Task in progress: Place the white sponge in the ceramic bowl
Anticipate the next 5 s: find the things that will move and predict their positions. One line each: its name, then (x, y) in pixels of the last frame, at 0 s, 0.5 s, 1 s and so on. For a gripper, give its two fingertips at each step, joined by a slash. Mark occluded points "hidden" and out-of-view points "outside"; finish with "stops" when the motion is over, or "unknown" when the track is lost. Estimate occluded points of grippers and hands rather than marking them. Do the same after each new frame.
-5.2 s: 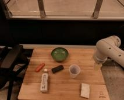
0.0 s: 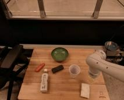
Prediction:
robot's right gripper: (90, 84)/(96, 75) (90, 85)/(96, 76) (89, 83)/(99, 79) (86, 83)/(97, 80) (84, 84)/(95, 81) (83, 84)/(93, 82) (81, 88)/(92, 86) (82, 88)/(91, 86) (83, 87)/(90, 85) (83, 83)/(88, 81) (80, 83)/(90, 79)

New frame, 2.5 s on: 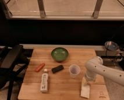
white sponge: (85, 91) (85, 91) (85, 90) (84, 89) (84, 89) (84, 89) (83, 87) (82, 84) (82, 82) (81, 80) (80, 77)
translucent plastic cup: (75, 71) (75, 71) (75, 71) (75, 71) (75, 71) (75, 71) (74, 70) (73, 70) (73, 69) (72, 68) (71, 68)
robot's right gripper: (83, 84)/(93, 82) (81, 88)/(92, 86) (82, 88)/(91, 86) (83, 87)/(90, 85) (83, 83)/(88, 81) (80, 83)/(90, 79) (79, 84)/(91, 78) (78, 87)/(91, 82) (78, 87)/(91, 84) (80, 87)/(89, 84) (80, 86)/(89, 84)

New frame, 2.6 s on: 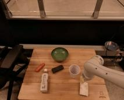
white sponge: (84, 89) (83, 86) (82, 84) (81, 82) (81, 79) (80, 77) (79, 75) (78, 72) (77, 70) (77, 67) (76, 66)
translucent plastic cup: (75, 71) (74, 70) (73, 70) (73, 69) (72, 68) (71, 68) (71, 67) (70, 66) (69, 66) (69, 65) (68, 64)
robot's right gripper: (79, 83)/(90, 78) (79, 85)/(91, 79) (78, 87)/(91, 82) (78, 87)/(91, 84) (80, 87)/(89, 84) (80, 86)/(89, 84) (82, 82)/(86, 81) (81, 79)/(85, 78) (80, 75)/(83, 74) (75, 68)/(78, 66) (71, 61)/(74, 60)

